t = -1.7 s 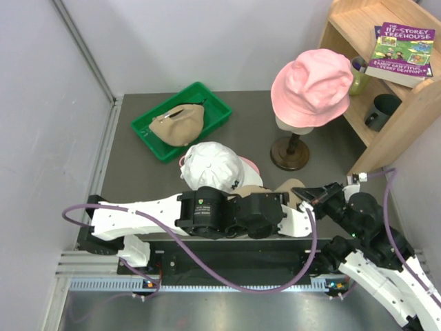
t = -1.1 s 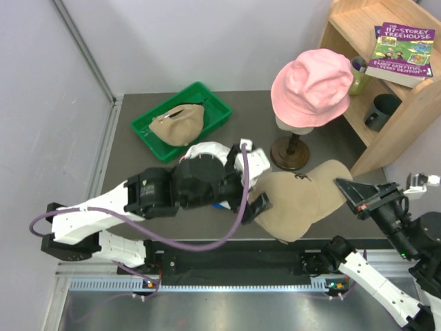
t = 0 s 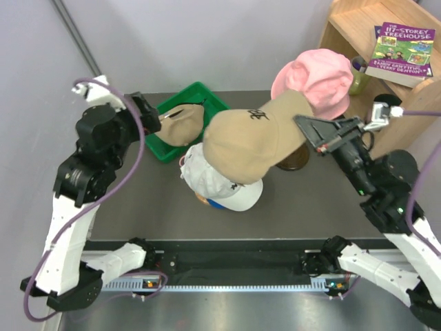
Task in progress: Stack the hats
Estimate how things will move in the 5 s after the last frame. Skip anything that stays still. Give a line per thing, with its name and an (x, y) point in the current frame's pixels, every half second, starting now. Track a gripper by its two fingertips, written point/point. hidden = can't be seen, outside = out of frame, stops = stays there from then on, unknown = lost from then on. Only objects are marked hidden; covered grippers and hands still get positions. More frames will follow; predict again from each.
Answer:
tan baseball cap: (255, 139) (205, 157) (199, 166) (216, 163) (222, 161) (224, 162) (229, 164) stops
white baseball cap: (220, 177) (220, 177) (220, 177) (222, 178) (224, 179) (225, 179) (228, 180) stops
robot's left gripper: (126, 120)/(155, 110) (99, 125)/(128, 108) (106, 120)/(135, 105) (111, 120)/(141, 108) (120, 124)/(150, 113) (131, 128)/(159, 119) (162, 164)/(185, 158) (172, 169)/(193, 164) (176, 169)/(194, 165) (179, 171)/(192, 168) (183, 170)/(196, 168)
robot's right gripper: (294, 116)/(294, 116) (227, 132)/(227, 132) (226, 150)/(226, 150) (250, 153)/(250, 153) (257, 155)/(257, 155) (257, 156)/(257, 156) (265, 161)/(265, 161) (265, 161)/(265, 161) (267, 161)/(267, 161) (268, 162)/(268, 162) (268, 167)/(278, 172)

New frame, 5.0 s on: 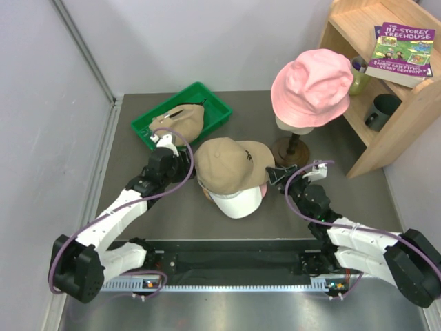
tan baseball cap: (232, 165) (232, 165) (231, 166) (228, 167) (225, 168) (219, 169) stops
tan baseball cap: (178, 125) (178, 125) (178, 125) (178, 125) (178, 125) (178, 125) (178, 125) (178, 125) (180, 126) (182, 127) (177, 112)
white baseball cap: (229, 181) (229, 181) (228, 181) (225, 182) (222, 182) (216, 183) stops
robot's left gripper: (183, 170)/(196, 168) (185, 170)/(198, 168) (184, 172)/(197, 170) (180, 177)/(198, 173) (162, 179)/(185, 176) (152, 175)/(177, 172) (155, 153)/(181, 149) (174, 107)/(196, 114) (178, 110)/(197, 120) (189, 120)/(189, 120) (181, 100)/(181, 100)
robot's right gripper: (268, 167)/(278, 172) (261, 161)/(272, 165) (261, 159)/(264, 160) (259, 160)/(263, 161) (269, 162)/(283, 165) (289, 170)/(305, 173) (287, 175)/(304, 178) (285, 170)/(303, 174) (282, 167)/(300, 171) (281, 166)/(300, 170) (275, 153)/(294, 154)

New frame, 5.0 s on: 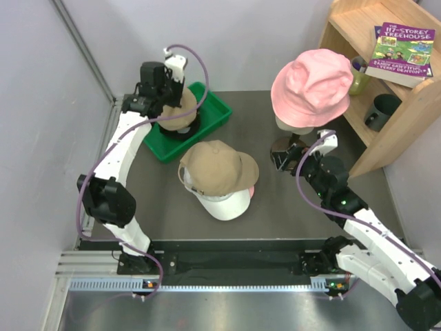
tan baseball cap: (177, 110) (188, 97) (212, 87) (246, 96) (255, 103) (256, 105) (253, 102) (246, 99) (240, 115) (246, 125) (235, 139)
robot's left gripper: (180, 95)/(180, 95) (177, 56)/(177, 56) (184, 31)/(184, 31) (233, 44)/(233, 44) (256, 58)/(256, 58) (258, 59)/(258, 59) (254, 56)/(254, 56) (231, 62)/(231, 62) (220, 71)/(220, 71) (211, 80)/(211, 80) (184, 104)/(190, 105)
robot's right gripper: (274, 152)/(292, 153) (267, 137)/(283, 136) (261, 133)/(263, 137) (245, 147)/(239, 153) (241, 150)/(235, 157) (240, 143)/(233, 148) (240, 134)/(231, 139) (258, 134)/(246, 136) (274, 136)/(264, 135) (286, 141)/(282, 140) (266, 149)/(266, 149)

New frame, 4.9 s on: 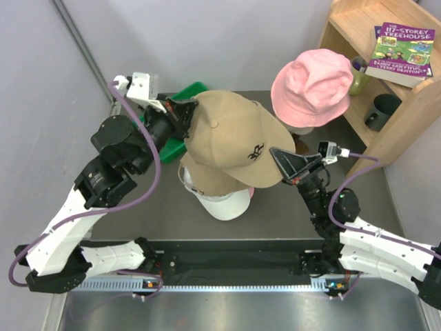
tan baseball cap: (238, 138) (226, 144) (213, 150) (220, 157) (224, 165) (226, 170) (228, 174) (229, 175) (227, 177) stops
robot's left gripper: (195, 100)/(195, 100) (137, 125)/(169, 124) (132, 117)/(166, 113) (131, 114)/(165, 109) (136, 113)/(170, 109) (150, 118)/(183, 116) (157, 140)/(182, 135) (174, 162)/(194, 158) (166, 159)/(187, 152) (171, 156)/(192, 150) (171, 161)/(192, 155)
robot's right gripper: (271, 148)/(271, 148) (257, 150)/(257, 150) (241, 152)/(241, 152) (242, 161)/(242, 161) (247, 168)/(247, 168) (244, 172)/(244, 172) (255, 180)/(255, 180) (252, 177)/(253, 183) (253, 181)/(258, 191) (255, 187)/(260, 195) (256, 188)/(261, 196)

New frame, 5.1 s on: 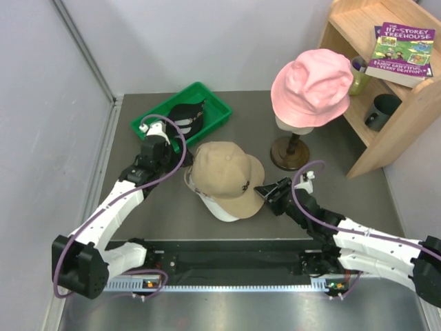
black baseball cap: (183, 121) (183, 121) (183, 121) (183, 121) (184, 120) (181, 114) (170, 104) (219, 128) (229, 153) (235, 171) (230, 177)
robot's left gripper: (171, 162)/(192, 156) (169, 164)/(190, 157) (159, 141)/(182, 134) (151, 131)/(172, 123) (165, 131)/(172, 128) (168, 113)/(168, 113) (165, 71)/(165, 71) (216, 111)/(216, 111) (235, 134)/(235, 134) (232, 142)/(232, 142) (229, 151)/(229, 151)
robot's right gripper: (256, 188)/(261, 196) (253, 184)/(263, 195) (266, 184)/(280, 195) (291, 163)/(306, 176) (296, 149)/(311, 163) (300, 136)/(315, 147) (307, 127)/(321, 134) (277, 127)/(277, 136) (257, 149)/(250, 165) (280, 148)/(265, 166) (267, 156)/(255, 175)

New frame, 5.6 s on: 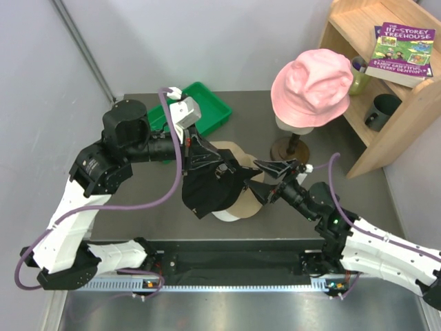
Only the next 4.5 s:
black baseball cap: (216, 183) (212, 170) (218, 165) (231, 163) (238, 141) (226, 116) (222, 108) (219, 103) (216, 117) (214, 126)
robot's left gripper: (223, 156)/(223, 156) (219, 160)/(219, 160) (202, 144)/(214, 172) (167, 143)/(187, 169) (181, 133)/(201, 150) (187, 133)/(210, 146) (191, 131)/(216, 140) (160, 123)/(188, 120) (131, 136)/(161, 132) (101, 143)/(131, 131)
robot's right gripper: (254, 162)/(245, 179) (254, 170)/(254, 170) (258, 170)/(258, 170) (279, 160)/(279, 160) (276, 134)/(276, 134) (265, 119)/(265, 119) (262, 116)/(262, 116) (262, 117)/(262, 117) (265, 127)/(265, 127) (250, 146)/(250, 146)

